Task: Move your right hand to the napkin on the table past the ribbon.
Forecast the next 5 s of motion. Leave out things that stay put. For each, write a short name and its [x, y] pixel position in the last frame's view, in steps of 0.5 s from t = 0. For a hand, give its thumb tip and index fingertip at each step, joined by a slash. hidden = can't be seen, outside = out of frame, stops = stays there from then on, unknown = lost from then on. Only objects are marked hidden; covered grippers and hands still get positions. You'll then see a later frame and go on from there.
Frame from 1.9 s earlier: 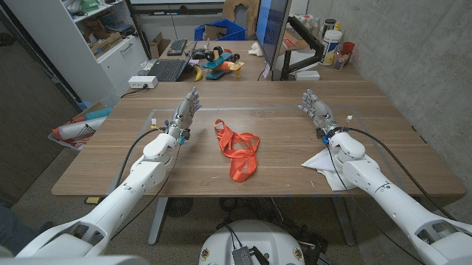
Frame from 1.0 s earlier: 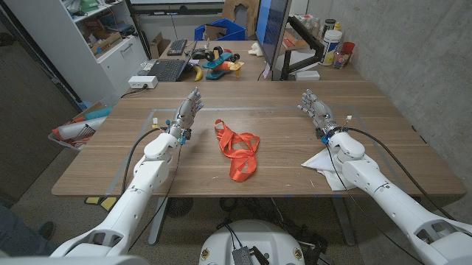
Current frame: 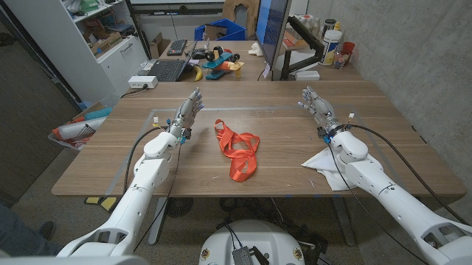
right robot hand: [306, 96]/[308, 86] [307, 96]/[308, 86] [307, 96]/[309, 87] [310, 96]/[311, 87] [312, 96]/[313, 87] [314, 97]/[313, 88] [317, 98]/[316, 89] [321, 99]/[320, 91] [325, 100]/[324, 91] [329, 101]/[328, 92] [331, 101]/[329, 93]

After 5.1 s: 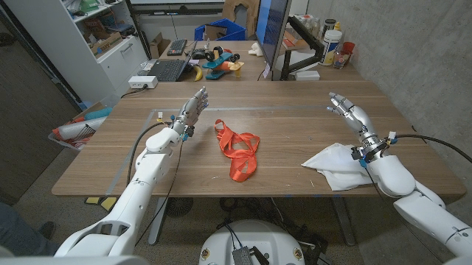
right robot hand: [332, 101]/[330, 93] [332, 103]/[331, 94] [332, 107]/[332, 97] [332, 111]/[333, 100] [332, 115]/[333, 102] [330, 119]/[333, 105] [328, 123]/[332, 109] [325, 128]/[330, 113] [322, 133]/[327, 118] [320, 136]/[325, 122] [319, 139]/[324, 126]

